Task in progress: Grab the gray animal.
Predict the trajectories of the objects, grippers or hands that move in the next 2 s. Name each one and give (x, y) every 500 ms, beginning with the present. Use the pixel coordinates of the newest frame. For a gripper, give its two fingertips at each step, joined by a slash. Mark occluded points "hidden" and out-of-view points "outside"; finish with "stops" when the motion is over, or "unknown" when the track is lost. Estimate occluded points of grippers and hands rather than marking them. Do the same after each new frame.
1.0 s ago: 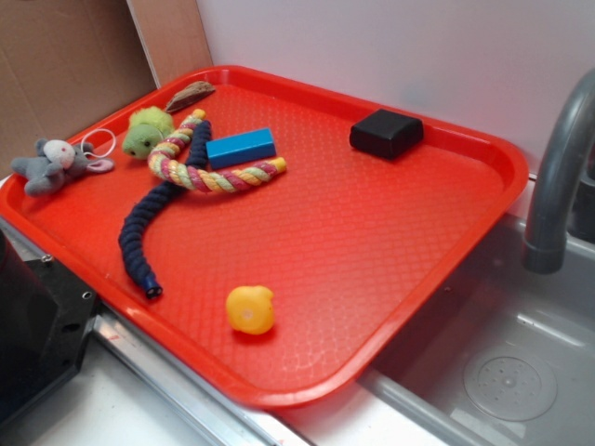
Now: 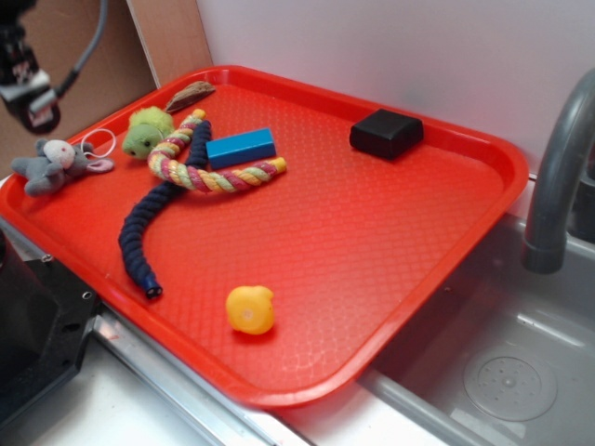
gray plush animal: (58, 165) (58, 165) (59, 164) (60, 165) (89, 156)
black robot gripper: (45, 130)/(22, 113) (66, 165)/(41, 143) (76, 185)/(50, 160) (72, 183)/(55, 164) (87, 160)/(73, 148)

